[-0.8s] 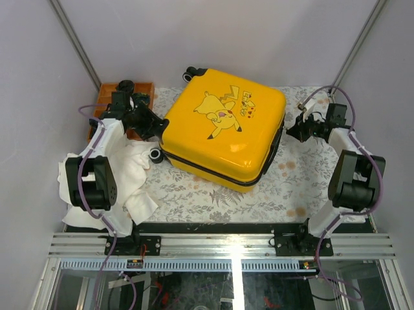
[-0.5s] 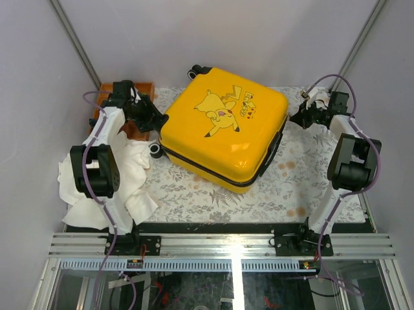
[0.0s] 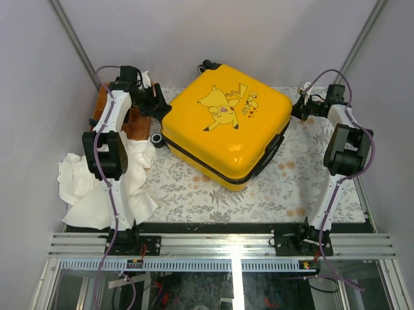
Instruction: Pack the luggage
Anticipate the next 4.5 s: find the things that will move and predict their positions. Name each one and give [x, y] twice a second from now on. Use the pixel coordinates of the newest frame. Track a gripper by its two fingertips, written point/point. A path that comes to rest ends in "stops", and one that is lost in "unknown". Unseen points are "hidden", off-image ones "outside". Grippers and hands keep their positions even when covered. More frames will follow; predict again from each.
yellow Pikachu suitcase: [226, 127] [229, 125] [234, 131] [234, 133] [234, 133] [234, 133] [229, 133] [223, 132] stops
robot's left gripper: [157, 115]/[168, 111] [163, 104]/[174, 105] [180, 96]/[183, 97] [148, 76]/[166, 75] [146, 127]/[161, 125] [170, 139]/[179, 137] [168, 115]/[177, 113] [164, 108]/[174, 107] [146, 102]/[163, 103] [122, 101]/[144, 102]
robot's right gripper: [287, 111]/[287, 111] [285, 113]/[285, 113] [293, 134]/[295, 127] [307, 122]/[317, 111] [291, 111]/[302, 101] [284, 130]/[293, 119] [279, 147]/[290, 135] [274, 150]/[286, 139] [290, 133]/[304, 123] [297, 117]/[317, 111]

